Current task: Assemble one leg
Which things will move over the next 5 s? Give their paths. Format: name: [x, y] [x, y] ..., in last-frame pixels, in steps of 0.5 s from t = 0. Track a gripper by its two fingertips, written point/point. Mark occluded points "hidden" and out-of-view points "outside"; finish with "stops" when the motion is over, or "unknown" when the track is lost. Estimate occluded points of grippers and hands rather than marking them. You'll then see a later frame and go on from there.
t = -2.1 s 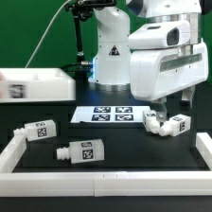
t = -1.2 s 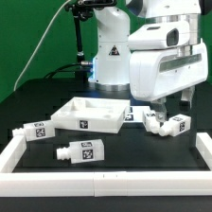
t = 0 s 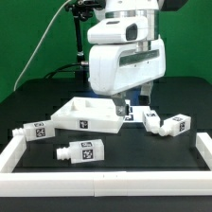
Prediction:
white square tabletop: [92, 114] [92, 114] [92, 114] [92, 114] [92, 114] [92, 114] [92, 114] [92, 114] [100, 102] [117, 92] [133, 101]
gripper: [124, 114]/[142, 106] [94, 98]/[117, 92] [85, 99]/[110, 93] [78, 91]/[107, 88] [79, 91]/[107, 88] [55, 101]/[83, 98] [44, 105]/[71, 104] [48, 113]/[69, 113] [57, 113]/[59, 113] [78, 91]/[80, 91] [97, 108]/[99, 108]

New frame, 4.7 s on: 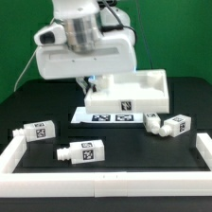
white square tabletop: [128, 92] [136, 107] [150, 115] [161, 126] [162, 144] [162, 150] [164, 154] stops
gripper: [90, 94]/[92, 93] [97, 109]/[99, 108] [109, 118]/[111, 117] [115, 124]/[118, 124] [116, 148]/[119, 148] [114, 153]/[117, 152] [117, 160]/[120, 160] [115, 160]/[122, 160] [112, 128]/[145, 126] [112, 117]/[149, 115] [102, 115]/[138, 112]

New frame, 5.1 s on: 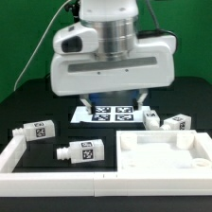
gripper: [93, 113]/[129, 109] [85, 111]/[121, 107] [58, 116]/[87, 106] [53, 115]/[76, 103] [33, 123]/[39, 109] [35, 129]/[34, 116] [34, 123]/[34, 121] [33, 121]/[33, 121] [32, 126]/[32, 119] [36, 134]/[36, 119] [35, 135]/[36, 119]

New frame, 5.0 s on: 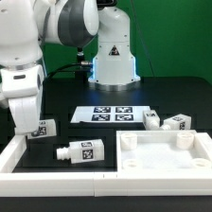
white threaded table leg: [37, 129] [40, 126] [63, 127] [77, 129] [77, 130] [77, 130] [77, 130] hidden hidden [82, 125] [118, 90]
gripper: [35, 135]/[36, 119] [32, 128]/[38, 121] [52, 127]/[63, 121] [69, 129]/[81, 126] [63, 130]/[89, 124] [63, 129]/[92, 122] [59, 126]/[88, 118] [59, 130]/[88, 123] [62, 133]/[92, 129] [72, 131]/[85, 129] [111, 89]/[126, 88]

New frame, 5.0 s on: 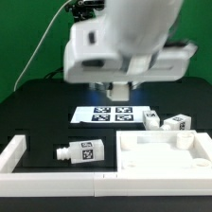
white threaded table leg: [118, 90] [122, 101] [162, 105] [190, 115] [202, 129] [204, 134] [203, 140] [203, 146] stops
gripper: [111, 89]/[126, 88] [115, 94]/[131, 93] [170, 87]/[188, 87] [182, 96]/[200, 94] [190, 109]/[208, 107] [196, 113]/outside [194, 122]/[210, 120] [194, 127]/[210, 125] [188, 128]/outside [183, 127]/outside [178, 135]/outside

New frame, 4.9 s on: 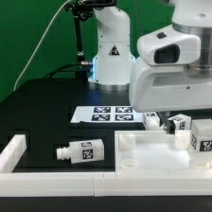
gripper: [174, 133]/outside [186, 138]/outside [195, 137]/outside [197, 135]/outside [198, 134]/[210, 141] [193, 131]/outside [191, 135]/outside [201, 134]/outside [196, 135]/outside [194, 134]/[207, 140] [187, 132]/outside

